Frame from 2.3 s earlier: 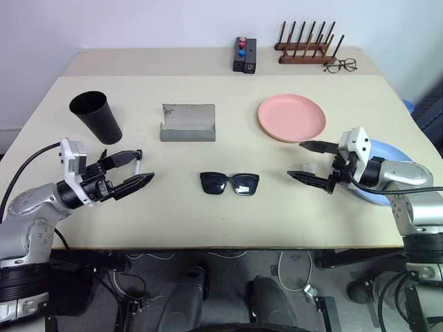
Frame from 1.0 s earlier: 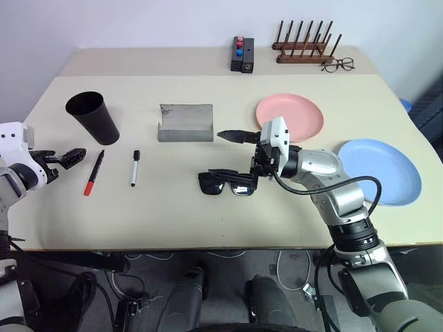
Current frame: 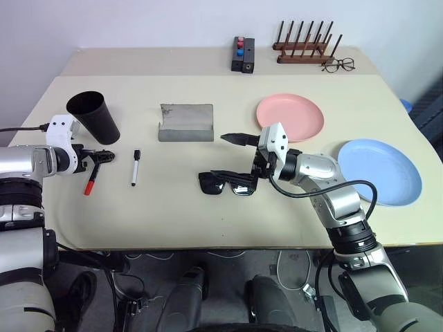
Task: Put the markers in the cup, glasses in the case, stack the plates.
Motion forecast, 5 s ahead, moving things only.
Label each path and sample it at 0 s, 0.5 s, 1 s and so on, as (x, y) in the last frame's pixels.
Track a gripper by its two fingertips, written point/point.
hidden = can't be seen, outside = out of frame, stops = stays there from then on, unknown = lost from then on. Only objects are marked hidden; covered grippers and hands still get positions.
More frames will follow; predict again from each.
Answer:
black marker with red cap: (95, 172) (92, 178) (78, 196) (67, 211) (65, 213) (66, 213) (67, 212) (74, 205) (100, 171) (86, 82) (49, 61)
left gripper: (115, 156)/(94, 152) (105, 164)/(94, 162) (87, 183)/(83, 181) (89, 197)/(84, 194) (93, 196)/(71, 192) (89, 196)/(73, 193) (82, 198)/(79, 195) (89, 190)/(86, 187) (110, 157)/(107, 153) (85, 67)/(80, 63) (42, 46)/(37, 44)
right gripper: (210, 172)/(220, 137) (210, 170)/(221, 136) (211, 170)/(221, 136) (209, 174)/(219, 139) (209, 186)/(215, 148) (210, 189)/(216, 151) (212, 190)/(219, 153) (212, 189)/(219, 152) (213, 184)/(220, 148) (217, 170)/(226, 135) (219, 166)/(229, 133)

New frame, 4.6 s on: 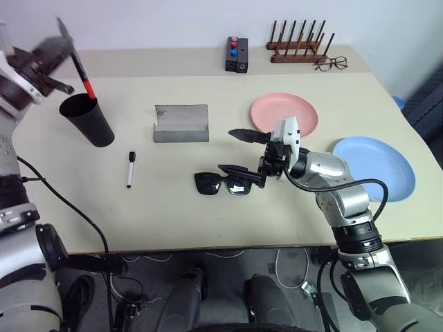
black marker with red cap: (76, 59) (42, 62) (64, 86) hidden hidden hidden hidden hidden hidden hidden hidden
left gripper: (72, 44)/(67, 39) (35, 47)/(30, 45) (58, 75)/(53, 73) (105, 70)/(81, 66) (139, 109)/(115, 103) (144, 137)/(126, 126) (146, 148)/(131, 137) (144, 151)/(136, 146) (141, 150)/(137, 147) (134, 143)/(132, 139) (140, 148)/(131, 141)
right gripper: (218, 166)/(228, 132) (219, 166)/(229, 133) (221, 167)/(232, 135) (221, 167)/(232, 134) (224, 164)/(235, 132) (230, 158)/(241, 126) stops

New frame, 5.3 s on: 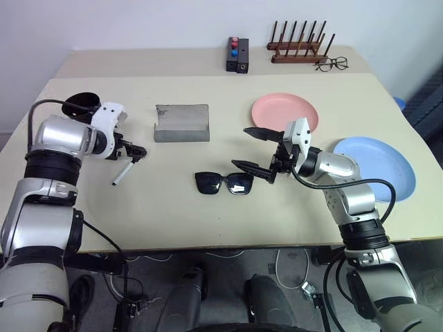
white marker with black cap: (127, 169) (128, 169) (125, 153) (114, 86) (61, 57) (67, 81) hidden hidden hidden hidden hidden
gray glasses case: (181, 124) (181, 124) (181, 124) (181, 124) (181, 124) (181, 124) (181, 124) (181, 124) (181, 124) (178, 127) (161, 146)
left gripper: (146, 154)/(132, 145) (145, 159)/(139, 154) (141, 138)/(137, 136) (122, 66)/(118, 63) (59, 34)/(54, 31) (64, 63)/(59, 61) (105, 88)/(96, 82) (149, 110)/(135, 98) (194, 131)/(175, 114) (191, 139)/(185, 133) (173, 163)/(171, 159)
right gripper: (231, 161)/(243, 129) (230, 160)/(243, 129) (232, 159)/(244, 128) (235, 146)/(248, 117) (235, 144)/(248, 115) (235, 147)/(248, 118) (239, 148)/(253, 118) (245, 147)/(260, 119) (251, 147)/(266, 119) (255, 151)/(271, 123) (253, 150)/(268, 123)

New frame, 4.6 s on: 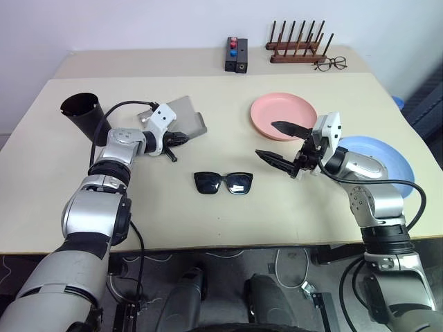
gray glasses case: (173, 124) (160, 150) (149, 175) (151, 164) (153, 163) stops
black sunglasses: (224, 183) (224, 183) (224, 183) (224, 183) (224, 183) (224, 183) (224, 183) (224, 183) (227, 182) (218, 158) (162, 152)
left gripper: (189, 138)/(186, 136) (170, 167)/(168, 163) (155, 195)/(153, 190) (157, 183)/(155, 179) (157, 187)/(158, 175) (176, 181)/(180, 160) (208, 180)/(213, 155) (225, 192)/(230, 168) (230, 181)/(230, 175) (222, 157)/(221, 152) (168, 152)/(166, 147)
right gripper: (255, 150)/(271, 123) (252, 150)/(267, 123) (249, 151)/(264, 123) (249, 151)/(264, 123) (249, 151)/(264, 123) (258, 162)/(270, 132) (272, 178)/(283, 147) (276, 183)/(291, 154) (277, 178)/(293, 149) (274, 173)/(291, 144) (270, 171)/(285, 142)

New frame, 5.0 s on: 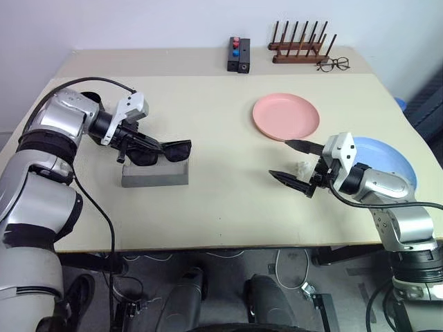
gray glasses case: (155, 165) (155, 168) (154, 169) (154, 170) (155, 171) (155, 172) (155, 172) (155, 172) (153, 178) (151, 187) (151, 190)
black sunglasses: (159, 152) (154, 172) (154, 170) (154, 172) (155, 174) (156, 176) (156, 176) (156, 176) hidden hidden hidden
left gripper: (164, 151)/(162, 147) (159, 172)/(157, 167) (159, 192)/(156, 167) (156, 194)/(158, 168) (154, 196)/(159, 170) (154, 191)/(159, 164) (161, 151)/(160, 133) (156, 137)/(153, 129) (150, 154)/(147, 150) (149, 174)/(147, 169) (168, 170)/(165, 158)
right gripper: (269, 171)/(284, 142) (267, 171)/(282, 142) (267, 170)/(282, 141) (266, 171)/(281, 142) (265, 171)/(280, 142) (264, 172)/(279, 142) (263, 171)/(278, 142) (262, 170)/(278, 141) (262, 170)/(277, 141) (262, 169)/(277, 140) (292, 175)/(309, 150)

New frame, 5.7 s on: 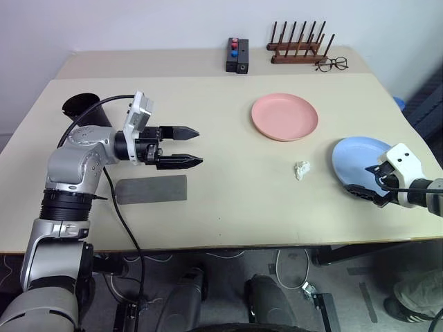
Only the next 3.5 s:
blue plate: (374, 169) (373, 159) (309, 95) (286, 115) (291, 116) stops
crumpled white tissue: (302, 170) (302, 170) (302, 170) (302, 170) (306, 171) (303, 158) (290, 111) (279, 128)
left gripper: (203, 160)/(199, 134) (203, 159)/(197, 133) (200, 129)/(185, 105) (195, 135)/(175, 112) (204, 147)/(189, 123) (209, 144)/(195, 120) (200, 136)/(181, 114) (174, 145)/(154, 124)
right gripper: (343, 186)/(365, 168) (347, 174)/(354, 168) (289, 116)/(293, 113) (261, 142)/(275, 116) (294, 158)/(308, 140) (298, 159)/(302, 155) (285, 111)/(291, 104) (268, 134)/(278, 108)

